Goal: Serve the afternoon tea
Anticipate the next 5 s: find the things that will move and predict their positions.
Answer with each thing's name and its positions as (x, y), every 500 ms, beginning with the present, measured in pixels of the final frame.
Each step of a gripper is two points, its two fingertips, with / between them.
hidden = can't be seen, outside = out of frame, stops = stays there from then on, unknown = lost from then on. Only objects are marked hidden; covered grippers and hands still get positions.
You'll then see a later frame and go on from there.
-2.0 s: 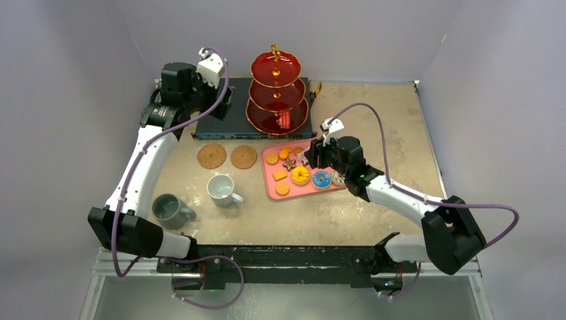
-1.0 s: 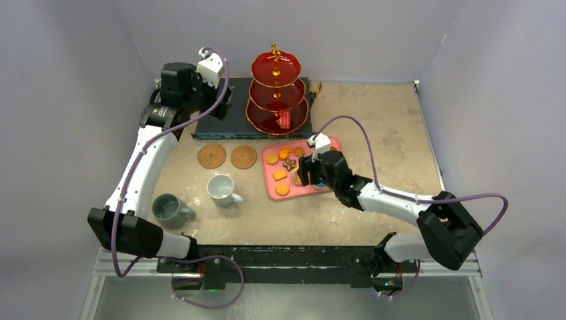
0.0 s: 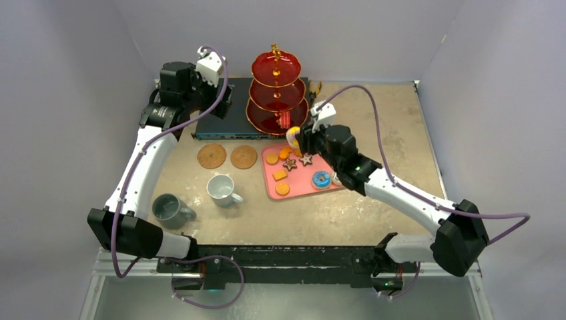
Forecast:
yellow donut: (294, 137) (292, 116) (290, 95) (287, 95) (286, 97) (286, 98) (287, 97) (287, 97) (287, 97) (287, 97) hidden
blue donut: (321, 179) (321, 179) (321, 179) (321, 179) (321, 179) (321, 179) (321, 180) (320, 180) (319, 180) (316, 181) (299, 147)
robot's right gripper: (298, 134)/(309, 129) (300, 94)/(311, 90) (293, 91)/(305, 86) (289, 93)/(304, 86) (289, 93)/(306, 86) (309, 116)/(326, 109) (317, 151)/(334, 147) (318, 165)/(334, 161) (316, 170)/(332, 166) (311, 174)/(325, 170) (295, 120)/(308, 116)

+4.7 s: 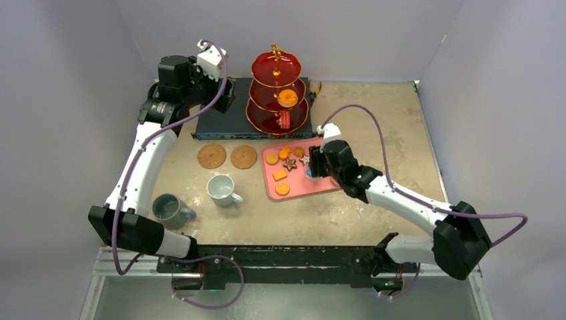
blue donut: (313, 171) (287, 125) (275, 105) (272, 101) stops
robot's right gripper: (310, 163)/(323, 159) (283, 101)/(296, 97) (274, 96)/(287, 92) (275, 92)/(288, 88) (270, 94)/(286, 90) (275, 97)/(293, 92) (308, 127)/(325, 124) (329, 154)/(347, 156) (338, 164)/(356, 168) (342, 165)/(358, 171) (340, 163)/(354, 169)

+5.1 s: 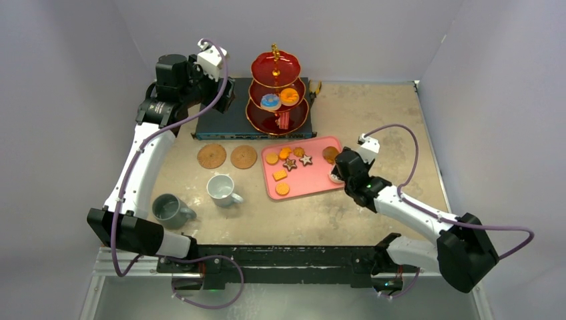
blue donut: (271, 102) (271, 102) (271, 102) (271, 102) (272, 102) (271, 100) (272, 101) (272, 102) (273, 102) (274, 104) (280, 109)
white donut with chocolate drizzle: (338, 176) (330, 144) (305, 113) (300, 114) (294, 115) (294, 111) hidden hidden hidden hidden hidden
robot's left gripper: (213, 81)/(235, 95) (213, 80)/(235, 94) (211, 78)/(234, 93) (211, 78)/(233, 92) (211, 78)/(233, 92) (212, 78)/(234, 92) (231, 56)/(249, 70) (268, 42)/(281, 60) (277, 51)/(284, 64) (282, 57)/(283, 60) (281, 58)/(283, 60)
robot's right gripper: (340, 163)/(353, 168) (335, 139)/(349, 142) (309, 110)/(322, 109) (304, 104)/(316, 103) (298, 109)/(311, 107) (296, 106)/(312, 105) (304, 109)/(319, 107) (312, 113)/(327, 109) (310, 121)/(325, 115) (311, 130)/(325, 124) (309, 135)/(323, 129)

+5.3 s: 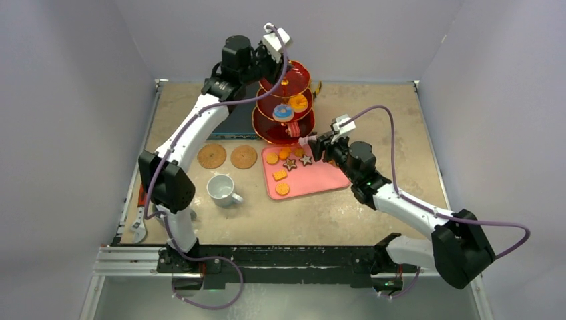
yellow donut: (298, 103) (298, 103) (298, 103) (298, 103) (298, 103) (296, 99) (289, 92) (283, 89) stops
blue donut: (283, 112) (283, 113) (283, 112) (283, 112) (283, 112) (290, 111) (293, 104) (290, 100) stops
red three-tier stand: (284, 103) (284, 103) (284, 103) (284, 103) (284, 103) (284, 103) (280, 100) (276, 98) stops
red cake slice: (293, 129) (293, 129) (293, 129) (293, 129) (293, 129) (297, 125) (296, 116) (292, 112) stops
robot's left gripper: (287, 60)/(292, 65) (262, 40)/(273, 64) (274, 55)/(279, 76) (287, 50)/(288, 71) (289, 56)/(291, 72) (289, 57)/(290, 62) (284, 55)/(285, 58) (276, 47)/(284, 63) (255, 41)/(275, 64) (228, 43)/(253, 64) (228, 44)/(253, 65)
robot's right gripper: (309, 140)/(323, 134) (308, 139)/(322, 133) (310, 136)/(324, 130) (310, 136)/(324, 130) (311, 136)/(324, 130) (311, 136)/(324, 130) (310, 138)/(324, 132) (308, 144)/(321, 139) (302, 158)/(315, 152) stops

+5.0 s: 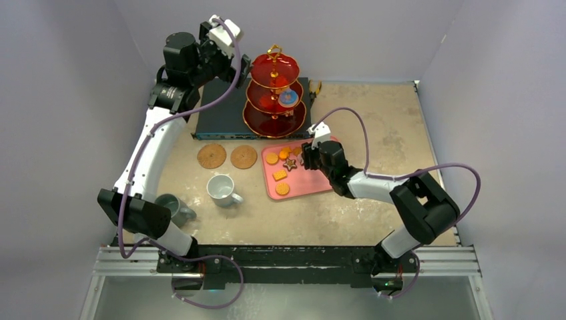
brown star cookie: (290, 164) (290, 164) (290, 164) (290, 164) (290, 164) (290, 164) (290, 163) (289, 150) (286, 122) (286, 94) (285, 72)
robot's left gripper: (228, 44)/(253, 65) (220, 49)/(247, 68) (215, 50)/(242, 69) stops
robot's right gripper: (302, 154)/(313, 150) (303, 151)/(312, 148) (300, 126)/(309, 122) (291, 151)/(301, 146) (287, 157)/(298, 151) (285, 161)/(297, 155) (287, 160)/(297, 155) (287, 146)/(296, 141) (288, 106)/(298, 101) (296, 64)/(307, 59) (285, 69)/(295, 64)

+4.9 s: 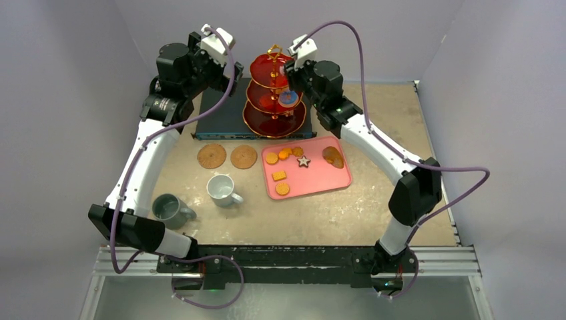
white-topped star cookie: (303, 162) (303, 162) (303, 162) (303, 162) (303, 162) (303, 162) (303, 162) (303, 161) (303, 160) (303, 147) (301, 120)
robot's right gripper: (286, 68)/(296, 63) (283, 69)/(296, 61) (290, 68)/(303, 61) (305, 122)/(316, 116) (302, 144)/(313, 139) (301, 154)/(311, 148) (301, 155)/(312, 150) (303, 157)/(314, 152) (302, 156)/(313, 152) (305, 156)/(313, 153) (307, 135)/(316, 132)

